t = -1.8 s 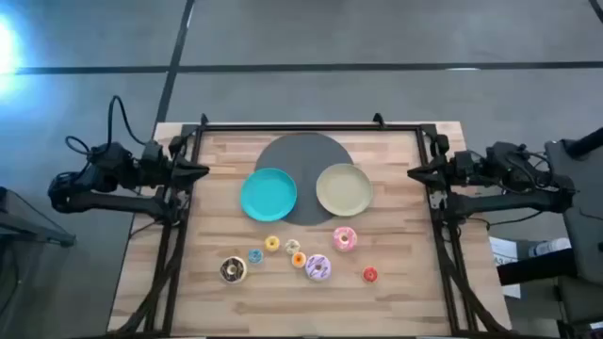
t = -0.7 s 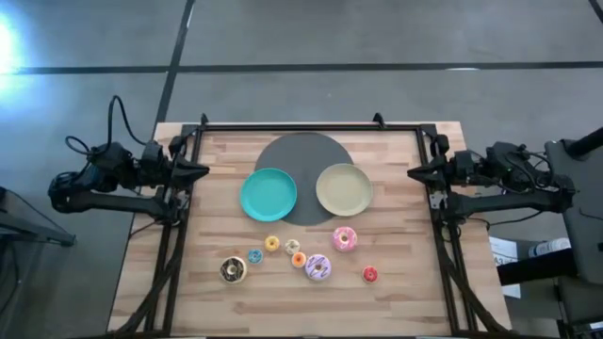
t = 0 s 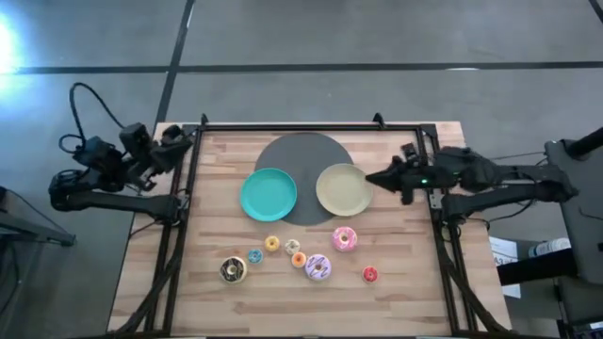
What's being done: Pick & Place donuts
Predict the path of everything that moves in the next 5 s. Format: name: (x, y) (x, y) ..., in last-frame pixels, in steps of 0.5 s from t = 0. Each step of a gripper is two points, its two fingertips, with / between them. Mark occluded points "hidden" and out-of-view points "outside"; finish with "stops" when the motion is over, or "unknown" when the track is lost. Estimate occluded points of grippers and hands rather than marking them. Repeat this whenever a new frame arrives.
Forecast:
small red donut: (370, 274) (370, 274) (370, 274) hidden hidden hidden hidden hidden hidden (349, 202) (349, 202)
robot's left gripper: (209, 145)/(209, 145) (250, 200)/(250, 200) (252, 208)/(252, 208) (253, 205)/(253, 205) (253, 205)/(253, 205) (254, 201)/(254, 201) (255, 196)/(255, 196) (255, 194)/(255, 194) (260, 207)/(260, 207) (263, 224)/(263, 224) (254, 238)/(255, 244)
robot's right gripper: (365, 179)/(364, 178) (372, 221)/(375, 219) (377, 265)/(384, 257) (370, 273)/(377, 265) (370, 275)/(374, 270) (359, 226)/(359, 226) (351, 201)/(351, 201) (349, 201)/(356, 195) (342, 219)/(346, 208) (349, 233)/(353, 222) (350, 239)/(354, 225)

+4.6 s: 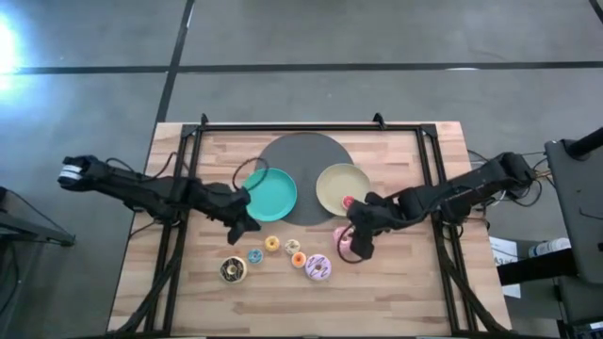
small blue donut: (255, 256) hidden hidden hidden hidden (307, 204) (338, 198) hidden (335, 202) stops
robot's left gripper: (260, 229)/(260, 230) (250, 241)/(252, 248) (253, 251)/(255, 255) (255, 254)/(257, 258) (264, 250)/(264, 250) (311, 186)/(311, 186) (339, 194)/(339, 194) (334, 191)/(337, 197) (300, 199)/(303, 207) (267, 210)/(272, 216) (263, 235)/(268, 241)
robot's right gripper: (349, 236)/(353, 225) (350, 239)/(354, 224) (354, 237)/(358, 223) (354, 236)/(358, 223) (358, 214)/(363, 204) (368, 195)/(375, 186) (379, 183)/(387, 175) (384, 182)/(392, 174) (371, 198)/(377, 189) (372, 195)/(378, 187) (367, 202)/(374, 193)

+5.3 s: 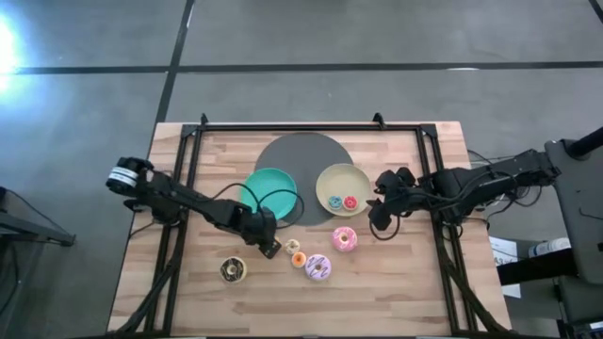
small yellow donut: (272, 244) (288, 221) (308, 196) (325, 185) (328, 189) stops
small white sprinkled donut: (292, 247) (292, 247) (292, 247) (292, 247) (292, 247) (292, 247) (294, 246) (300, 236) (323, 192) (337, 179) (339, 177)
robot's left gripper: (268, 240)/(274, 246) (272, 241)/(273, 241) (307, 189)/(307, 189) (327, 186)/(327, 187) (315, 189)/(318, 198) (292, 233)/(293, 243) (292, 237)/(293, 245) (299, 238)/(300, 240) (328, 173)/(328, 173) (333, 170)/(335, 176) (313, 208)/(315, 217)
robot's right gripper: (368, 201)/(374, 193) (368, 201)/(374, 192) (369, 201)/(375, 192) (380, 197)/(387, 188) stops

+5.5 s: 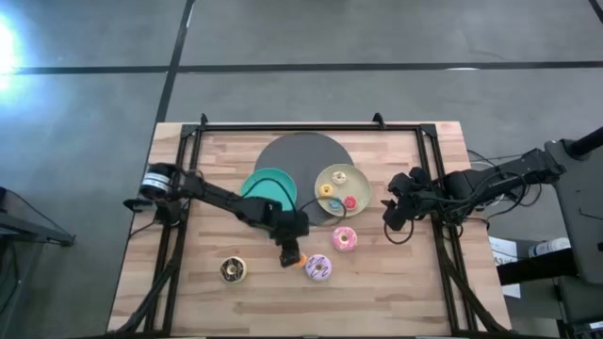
small orange donut: (299, 259) (299, 259) (297, 261) (307, 244) (333, 200) (336, 177) (339, 168) (339, 169) (340, 170) (347, 168) hidden
robot's left gripper: (299, 247)/(300, 256) (300, 246)/(301, 253) (298, 258)/(298, 261) (311, 238)/(311, 238) (334, 188)/(334, 188) (336, 161)/(336, 161) (336, 162)/(336, 162) (337, 163)/(337, 163) (338, 165)/(338, 165) (336, 163)/(338, 169) (303, 180)/(307, 189)
robot's right gripper: (382, 201)/(388, 192) (382, 201)/(388, 192) (382, 201)/(388, 192) (376, 200)/(382, 191) (358, 193)/(359, 188) (355, 180)/(358, 176) (346, 178)/(352, 173) (337, 178)/(347, 171) (339, 174)/(345, 170) (344, 171)/(344, 171) (359, 181)/(359, 181)

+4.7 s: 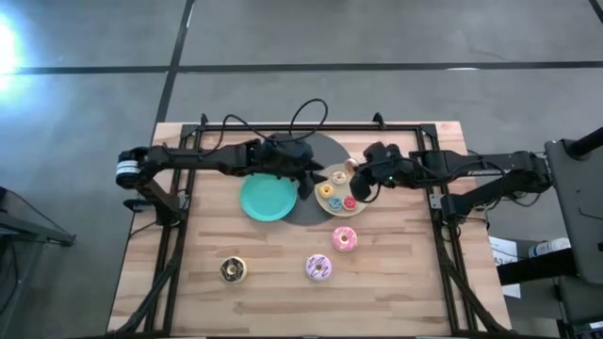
small orange donut: (351, 167) hidden hidden hidden (353, 195) stops
large chocolate donut: (233, 270) (233, 270) (233, 270) (233, 270) (233, 270) (233, 270) (233, 270) (235, 272) (237, 279) (244, 262) (253, 228)
robot's left gripper: (323, 168)/(327, 177) (293, 185)/(298, 194) (279, 187)/(283, 194) (278, 185)/(282, 192) (279, 193)/(282, 201) (243, 225)/(246, 234) (226, 251)/(228, 260) (234, 259)/(236, 269) (237, 270)/(238, 277) (238, 275)/(239, 283) (243, 266)/(243, 266)
robot's right gripper: (354, 169)/(354, 168) (354, 186)/(354, 186) (360, 190)/(360, 190) (354, 196)/(355, 190) (346, 228)/(347, 217) (335, 243)/(338, 232) (334, 239)/(337, 228) (335, 238)/(338, 228) (338, 237)/(341, 227) (339, 236)/(342, 225) (338, 219)/(343, 209)

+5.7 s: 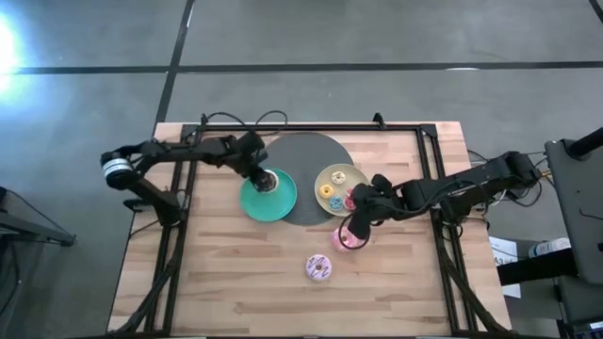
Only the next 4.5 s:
large pink donut: (346, 239) (345, 239) (344, 239) hidden (279, 196) stops
robot's left gripper: (263, 176)/(264, 177) (258, 163)/(264, 171) (250, 167)/(256, 175) (244, 172)/(249, 181) (228, 183)/(234, 191) (223, 185)/(229, 192) (225, 186)/(230, 193) (269, 216)/(273, 222) (303, 241)/(309, 250) (311, 254)/(316, 264)
robot's right gripper: (349, 210)/(355, 200) (350, 236)/(355, 228) (342, 242)/(348, 235) (341, 233)/(342, 233) (292, 197)/(292, 197) (277, 201)/(278, 200) (287, 200)/(291, 189) (338, 222)/(342, 211) (372, 225)/(377, 215) (378, 224)/(383, 214)

